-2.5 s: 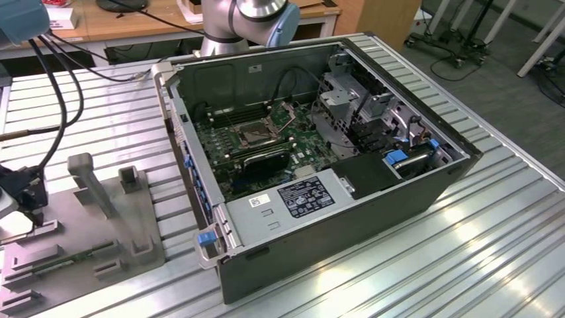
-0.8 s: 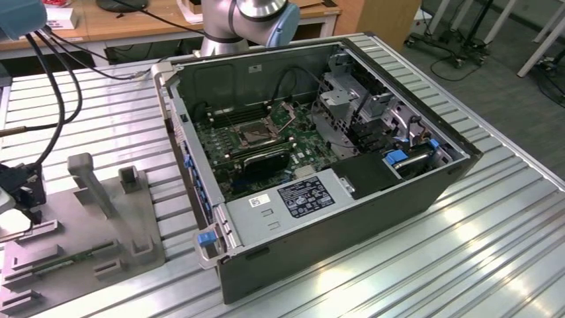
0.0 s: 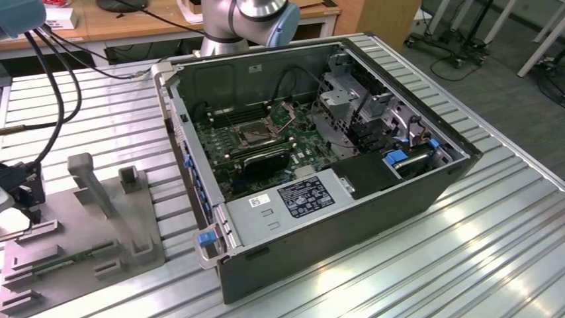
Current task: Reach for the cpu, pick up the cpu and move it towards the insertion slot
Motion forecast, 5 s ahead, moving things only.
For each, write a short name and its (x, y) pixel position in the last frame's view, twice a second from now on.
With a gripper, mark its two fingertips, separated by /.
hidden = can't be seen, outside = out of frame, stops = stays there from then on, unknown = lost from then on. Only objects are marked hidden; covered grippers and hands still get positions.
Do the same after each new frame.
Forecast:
silver square cpu: (11, 221) (11, 220) (10, 220) (9, 219) (9, 219) (8, 218) (7, 217) (6, 216) stops

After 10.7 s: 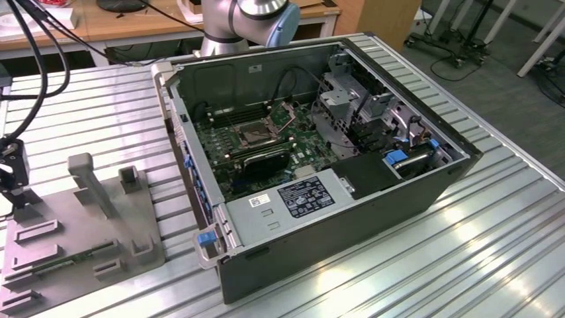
black robot gripper: (19, 204)/(0, 212) (18, 203)/(0, 211) (17, 203)/(0, 211) (16, 202)/(0, 210) (16, 201)/(0, 209) (15, 201)/(0, 208) (14, 199)/(0, 207) (13, 198)/(0, 206) (11, 197)/(0, 204) stops

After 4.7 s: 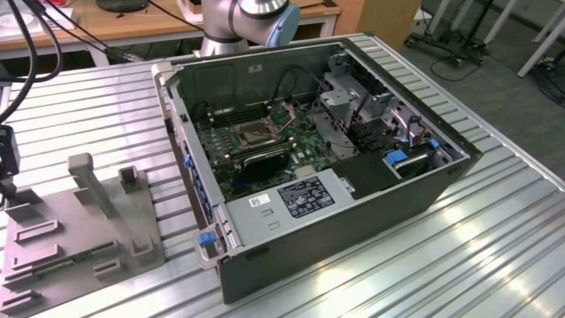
black robot gripper: (10, 194)/(0, 201) (8, 193)/(0, 199) (7, 192)/(0, 197) (5, 190)/(0, 194) (4, 188)/(0, 192) (3, 186)/(0, 190) (1, 184)/(0, 187) outside outside outside outside

